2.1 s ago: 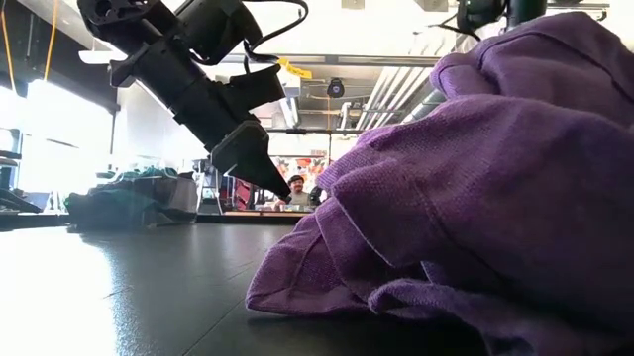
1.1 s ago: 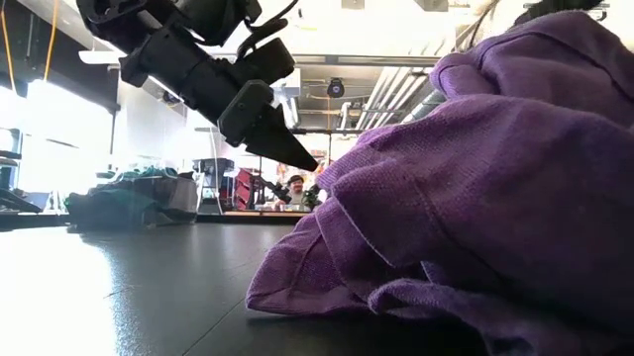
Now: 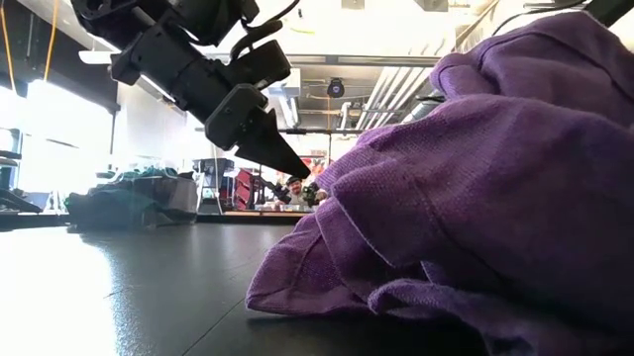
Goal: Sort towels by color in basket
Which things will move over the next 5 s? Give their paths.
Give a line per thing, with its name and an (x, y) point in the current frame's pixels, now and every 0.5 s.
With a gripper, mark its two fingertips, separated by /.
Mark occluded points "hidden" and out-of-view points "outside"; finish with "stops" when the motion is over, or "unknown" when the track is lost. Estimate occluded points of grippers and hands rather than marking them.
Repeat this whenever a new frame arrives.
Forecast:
purple towel: (485, 203) (485, 203) (485, 203) (485, 203) (485, 203) (485, 203) (485, 203) (485, 203) (485, 203) (485, 203) (468, 218)
left gripper: (306, 179)/(310, 173) (304, 181)/(308, 175) (303, 181)/(308, 175) (302, 182)/(307, 175) (304, 180)/(308, 173) (302, 174)/(306, 168) (299, 167)/(303, 161) (297, 161)/(301, 154) (306, 140)/(311, 133) (312, 129)/(317, 121) (312, 126)/(317, 118)
right gripper: (545, 188)/(560, 188) (535, 173)/(550, 173) (520, 168)/(535, 168) (504, 164)/(518, 164) (449, 139)/(460, 142) (427, 118)/(435, 120) (415, 98)/(423, 100) (404, 78)/(410, 80) (504, 97)/(525, 98) (540, 99)/(584, 99) (500, 124)/(515, 129)

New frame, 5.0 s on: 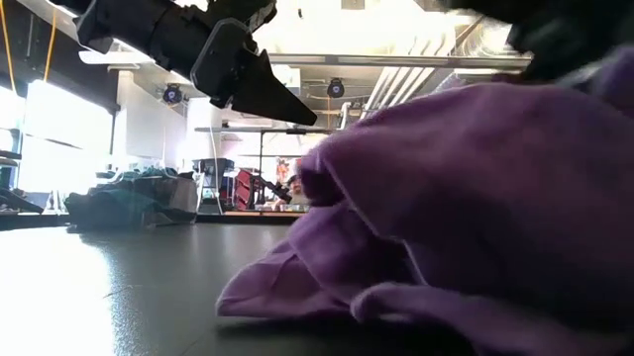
purple towel: (468, 218) (401, 215) (360, 195) (352, 188) (357, 186) (352, 182) (219, 137) (152, 135) (141, 150) (139, 157) (137, 165)
left gripper: (312, 126)/(317, 118) (285, 47)/(288, 39) (333, 41)/(336, 32) (369, 148)/(376, 113) (342, 203)/(352, 170) (347, 183)/(351, 173) (217, 127)/(222, 121) (149, 134)/(156, 131) (144, 153)/(152, 151) (154, 152)/(161, 150) (164, 151)/(170, 149)
right gripper: (500, 124)/(515, 129) (451, 218)/(456, 223) (388, 184)/(393, 191) (374, 150)/(378, 158) (369, 133)/(372, 141) (367, 122)/(371, 131) (388, 110)/(393, 122) (396, 106)/(402, 119) (396, 109)/(402, 122) (397, 112)/(403, 125) (398, 116)/(404, 129)

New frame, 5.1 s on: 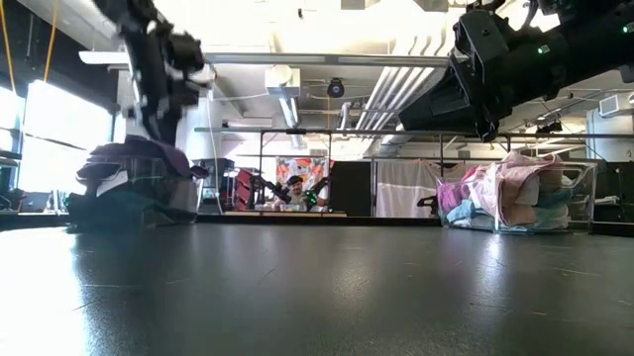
left gripper: (165, 151)/(171, 149) (158, 186)/(164, 184) (166, 158)/(172, 156) (178, 170)/(185, 168) (170, 183)/(176, 181) (160, 179)/(167, 177) (151, 171)/(157, 169) (156, 172)/(163, 170) (180, 162)/(188, 159) (178, 180)/(186, 178) (168, 175)/(176, 173)

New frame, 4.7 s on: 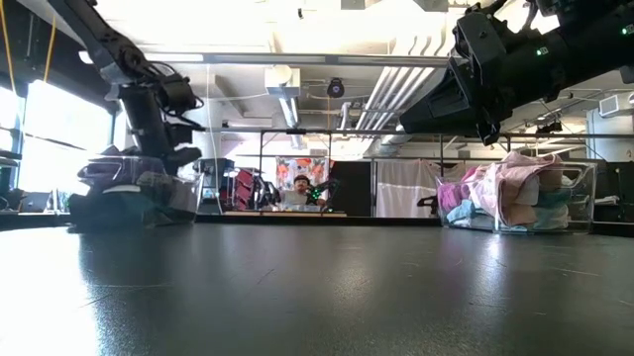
navy blue towel: hidden hidden hidden hidden hidden hidden hidden (606, 214) (549, 208) (437, 193) (355, 189)
left gripper: (168, 192)/(175, 190) (167, 163)/(176, 161) (140, 168)/(148, 167) (152, 183)/(158, 182) (190, 116)/(191, 106) (228, 50)/(223, 29) (241, 61)/(235, 41) (245, 74)/(240, 59) (258, 73)/(252, 64) (301, 63)/(298, 52) (333, 85)/(335, 74)
right gripper: (398, 119)/(405, 132) (398, 119)/(405, 132) (398, 119)/(405, 132) (398, 119)/(405, 132) (445, 79)/(455, 99) (491, 40)/(505, 67) outside (624, 193)/(630, 200) (541, 190)/(547, 196) (420, 176)/(426, 181) (342, 162)/(350, 168)

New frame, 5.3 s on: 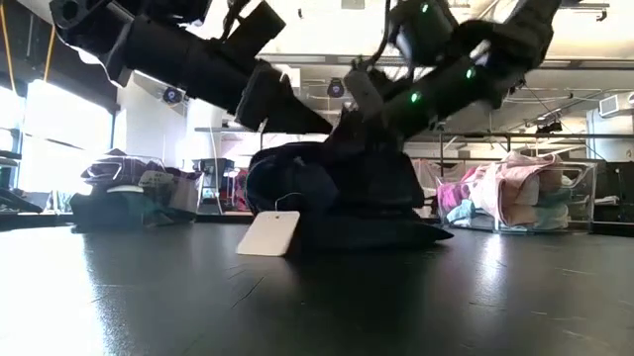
navy blue towel: (342, 200) (347, 208) (347, 208) (347, 208) (351, 218) (273, 186) (196, 155) (134, 133) (137, 146) (137, 147) (138, 153)
left gripper: (330, 133)/(333, 127) (336, 130)/(340, 121) (353, 94)/(360, 83) (331, 152)/(338, 144) (317, 220)/(327, 210) (250, 191)/(260, 184) (184, 163)/(193, 159) (130, 139)/(141, 137) (132, 135)/(149, 133) (146, 135)/(153, 133) (149, 133)/(157, 132)
right gripper: (322, 161)/(334, 166) (364, 65)/(375, 78) (400, 59)/(410, 74) (405, 55)/(415, 70) (404, 59)/(415, 75) (405, 66)/(415, 81) (405, 73)/(415, 86) (403, 82)/(413, 95) (394, 96)/(404, 109) stops

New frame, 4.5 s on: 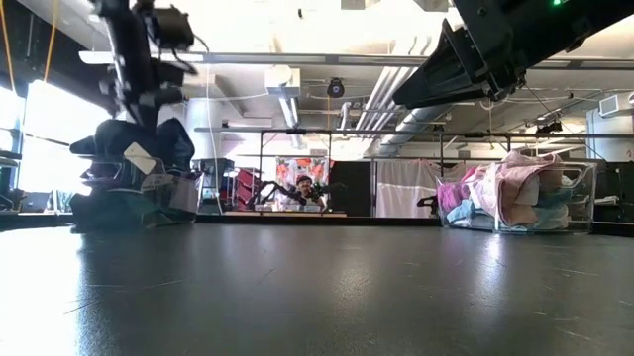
purple towel: (137, 177) (137, 179) (137, 181) (137, 184) (137, 184) (137, 183) (136, 183) (132, 183) (123, 184) stops
navy blue towel: (137, 147) (138, 153) (139, 158) (141, 164) (142, 164) (142, 159) (143, 160) (141, 160) (129, 157) (128, 165) (127, 168)
left gripper: (146, 135)/(153, 133) (149, 133)/(157, 132) (152, 130)/(162, 131) (154, 159)/(162, 159) (165, 149)/(172, 148) (177, 126)/(184, 125) (171, 170)/(179, 169) (172, 177)/(179, 176) (146, 143)/(154, 142) (114, 164)/(122, 164) (113, 171)/(121, 171)

